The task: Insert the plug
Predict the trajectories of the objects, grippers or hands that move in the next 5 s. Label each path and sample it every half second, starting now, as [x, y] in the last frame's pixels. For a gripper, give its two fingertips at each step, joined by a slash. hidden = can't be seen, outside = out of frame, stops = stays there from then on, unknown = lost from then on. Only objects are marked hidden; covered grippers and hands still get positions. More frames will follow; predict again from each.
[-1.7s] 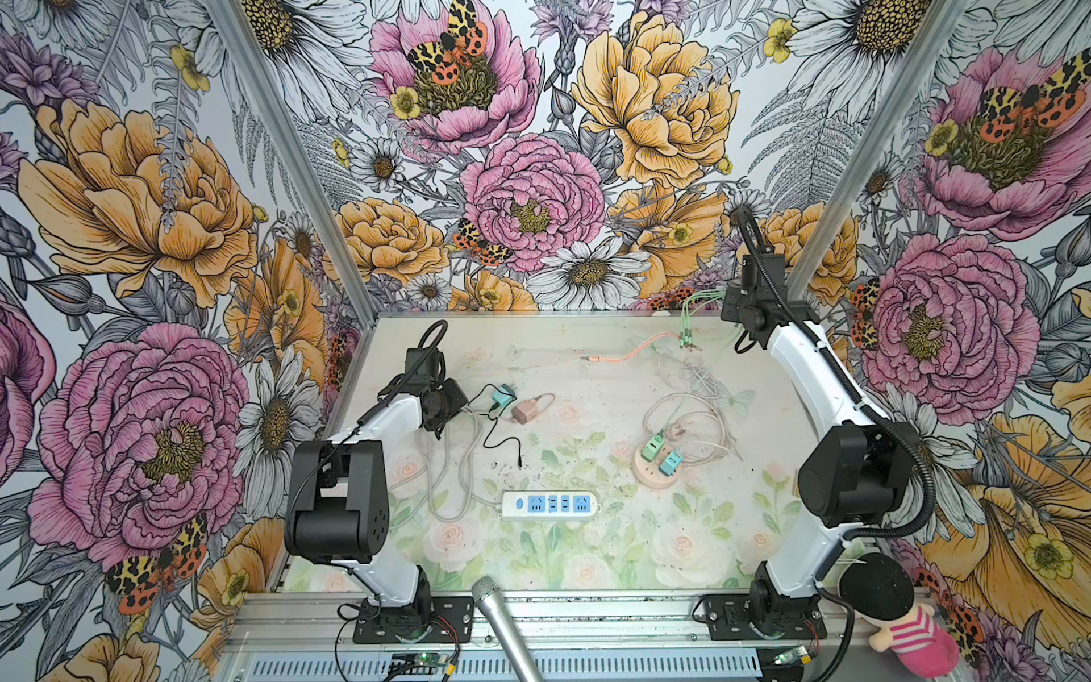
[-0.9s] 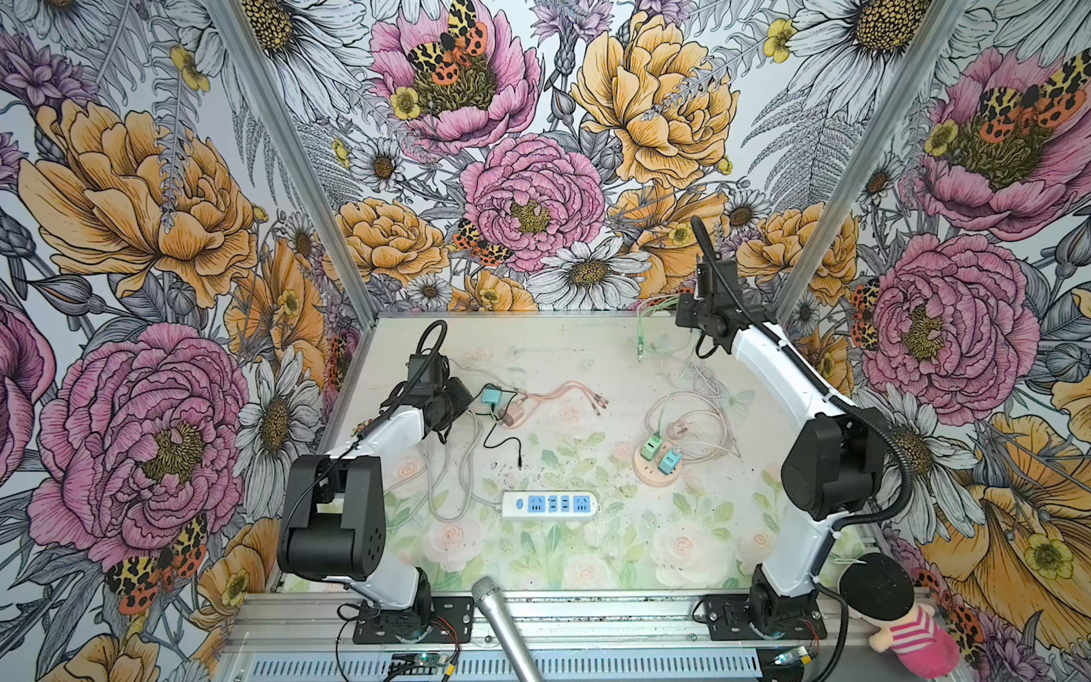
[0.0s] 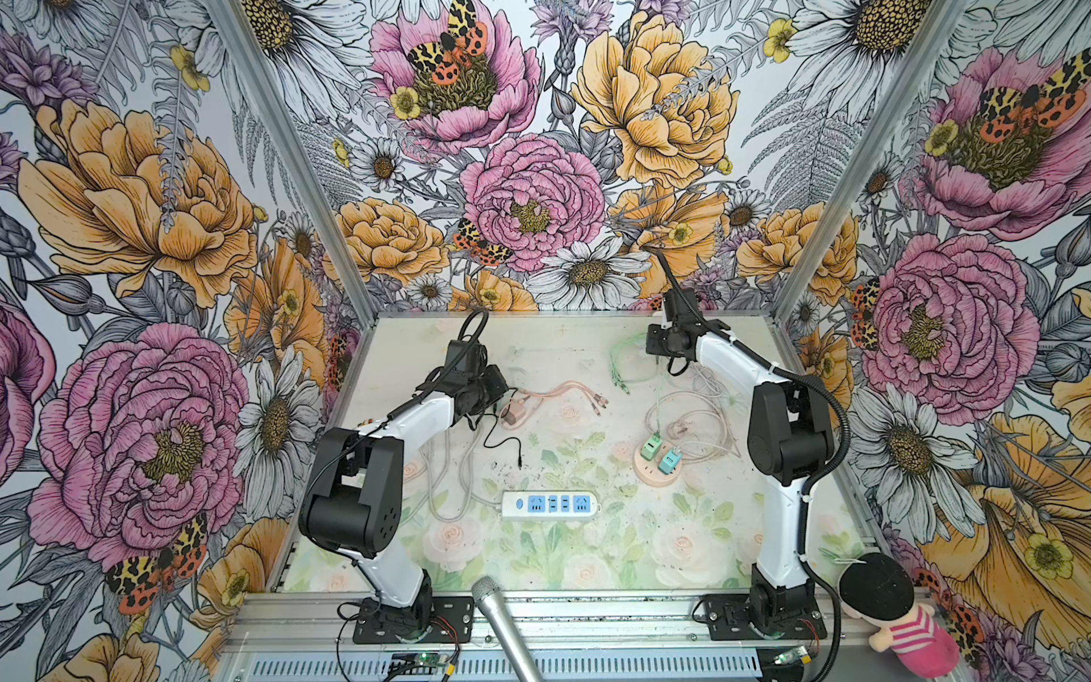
pink charger plug: [515, 413] [518, 411] [522, 409] [522, 409] [522, 409] hidden hidden hidden hidden hidden [548, 411]
robot's left gripper: [503, 387]/[503, 387] [517, 382]/[517, 382] [544, 365]/[544, 365] [575, 355]/[575, 355] [569, 375]/[582, 372] [535, 381]/[548, 379] [513, 419]/[524, 416] [515, 428]/[523, 425] [557, 412]/[558, 412] [575, 402]/[588, 397] [530, 381]/[545, 379]
robot's right gripper: [656, 342]/[659, 342] [655, 351]/[670, 353] [669, 345]/[686, 348] [658, 359]/[673, 360] [652, 365]/[667, 367] [642, 363]/[656, 364] [621, 371]/[634, 371] [615, 375]/[628, 374] stops

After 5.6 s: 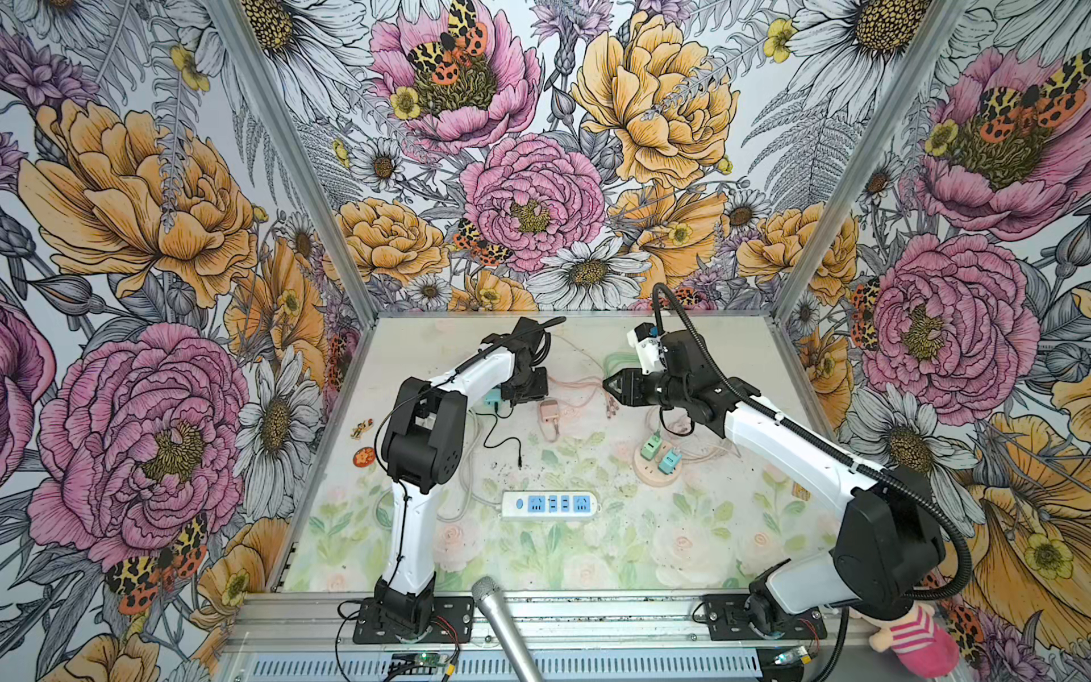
pink charger plug: [549, 411] [549, 411] [549, 411] hidden hidden hidden hidden [569, 395] [571, 395] [576, 403] [573, 404]
robot's left gripper: [528, 399]/[541, 398] [513, 403]/[526, 400] [493, 389]/[506, 385] [484, 399]/[497, 395] [481, 412]/[494, 407] [511, 433]/[524, 430] [531, 435]/[553, 441] [544, 413]/[567, 425] [562, 401]/[584, 417] [575, 392]/[595, 410] [562, 383]/[584, 401]
robot's right gripper: [603, 384]/[616, 384] [569, 410]/[581, 406] [544, 447]/[556, 440] [537, 441]/[546, 435] [546, 427]/[547, 426] [562, 395]/[563, 395] [563, 366]/[564, 366] [569, 357]/[570, 357] stops

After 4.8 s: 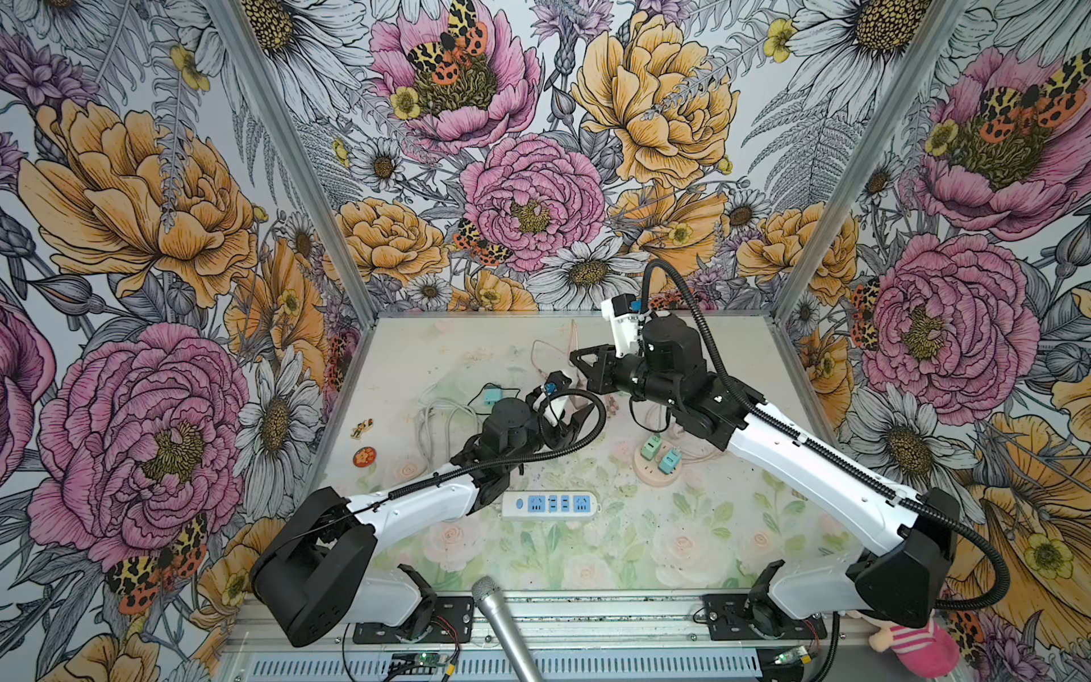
pink charger plug: [576, 404] [568, 404] [573, 392] [568, 392] [568, 404] [576, 380] [581, 382] [586, 384] hidden hidden hidden
robot's left gripper: [572, 387]/[593, 405] [559, 380]/[581, 400] [573, 391]/[587, 406] [569, 393]/[584, 408] [560, 387]/[575, 400] [558, 381]/[573, 392] [565, 375]/[579, 388] [570, 384]/[583, 397] [578, 390]/[590, 405] [579, 389]/[590, 405] [558, 383]/[579, 403]
robot's right gripper: [571, 356]/[572, 356] [574, 358]/[575, 358] [573, 360]/[574, 360] [575, 359]/[582, 359] [586, 392]/[600, 390] [636, 370]/[651, 367] [598, 400]/[610, 396] [585, 396]/[595, 392] [582, 393]/[592, 390] [583, 392]/[589, 391] [595, 390]/[601, 388]

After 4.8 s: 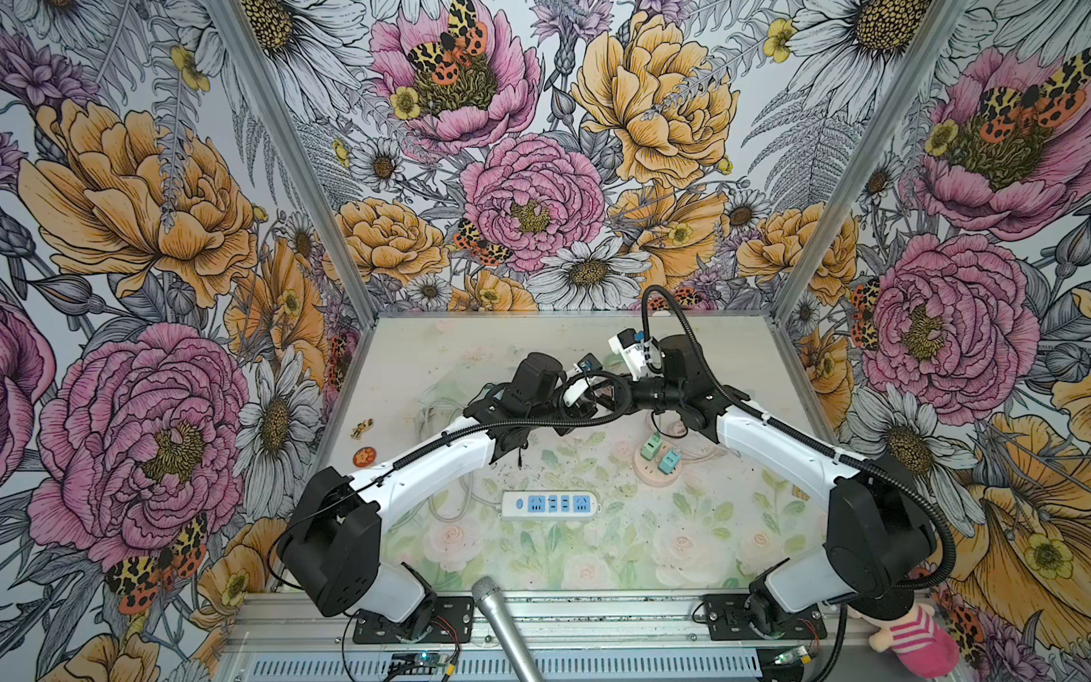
pink charger plug: hidden [595, 397] [590, 429] [593, 452] [586, 476] [583, 486] [584, 492] stops
robot's left gripper: [574, 383]/[591, 404] [522, 381]/[548, 394] [515, 399]/[541, 407] [515, 401]/[541, 408] stops
robot's right gripper: [587, 392]/[593, 390] [600, 393]/[606, 391] [591, 434]/[598, 429] [591, 457]/[597, 449] [585, 483]/[589, 473] [583, 492]/[586, 482] [586, 503]/[589, 492] stops

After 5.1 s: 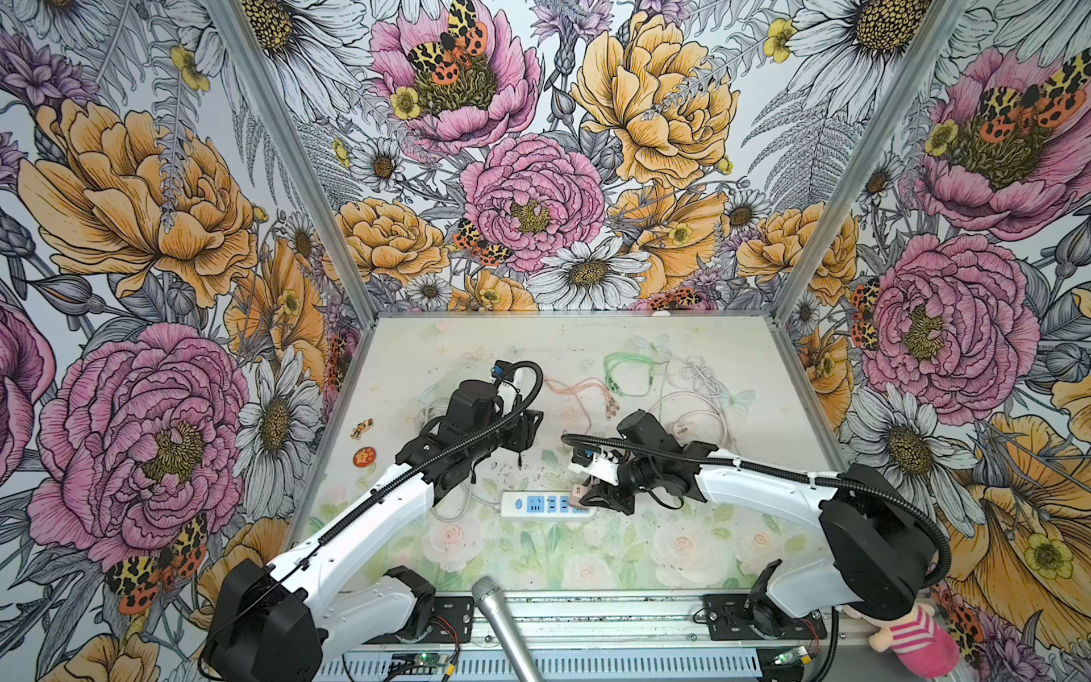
robot's left gripper: [516, 409]/[541, 416] [517, 410]/[541, 416] [517, 413]/[541, 419] [517, 413]/[541, 420] [516, 414]/[541, 420] [502, 415]/[527, 418] [470, 427]/[494, 418] [480, 407]/[502, 399] [484, 397]/[505, 391] [481, 401]/[503, 397] [490, 401]/[504, 397]
robot's right gripper: [582, 501]/[583, 490] [584, 498]/[585, 486] [586, 502]/[588, 490] [585, 503]/[586, 492] [570, 505]/[572, 494] [559, 509]/[561, 497] [571, 514]/[576, 494] [586, 480]/[597, 452] [597, 444]/[615, 417] [588, 433]/[604, 407] [574, 415]/[591, 402]

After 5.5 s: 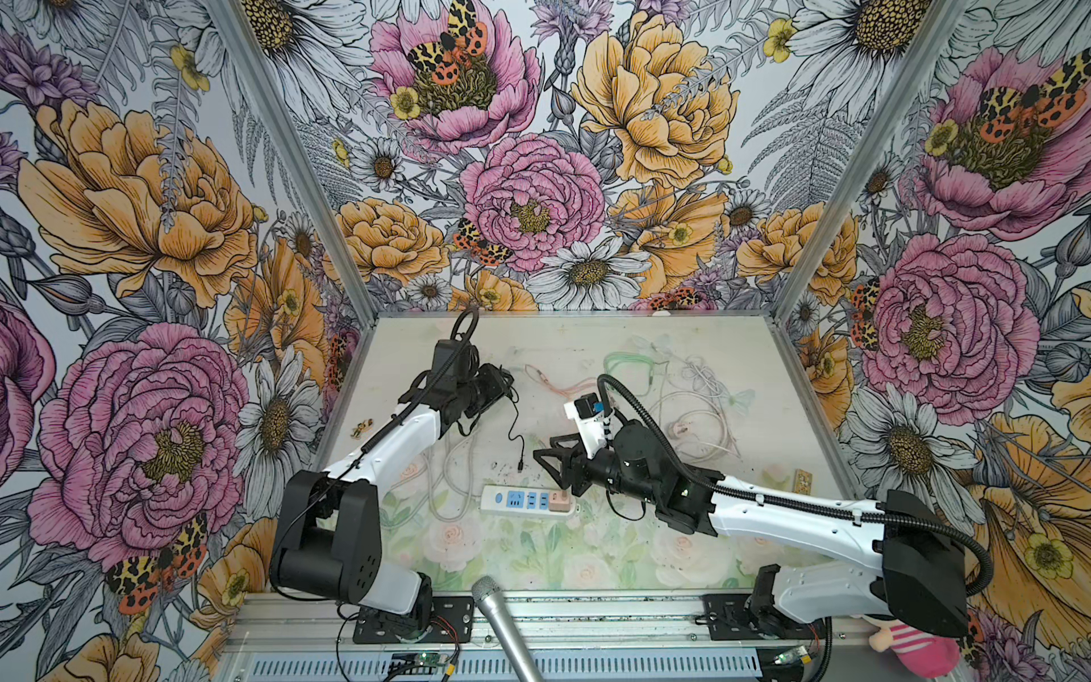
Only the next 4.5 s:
teal charger with black cable: [503, 380] [498, 381] [498, 391] [502, 396] [507, 399] [511, 397] [526, 391] [533, 397] [539, 402] [544, 406]
robot's left gripper: [499, 390]/[511, 380] [500, 391]/[507, 379] [500, 405]/[506, 392] [511, 407]/[516, 394] [515, 408]/[521, 395] [506, 412]/[517, 395] [482, 411]/[498, 397] [509, 422]/[532, 423] [514, 411]/[537, 419] [514, 392]/[516, 393]
robot's right gripper: [536, 452]/[551, 441] [518, 450]/[537, 436] [511, 415]/[530, 405] [502, 410]/[520, 402] [509, 405]/[520, 401] [518, 402]/[527, 398] [531, 402]/[540, 398] [534, 395]/[543, 390] [539, 409]/[548, 404] [547, 413]/[555, 408]

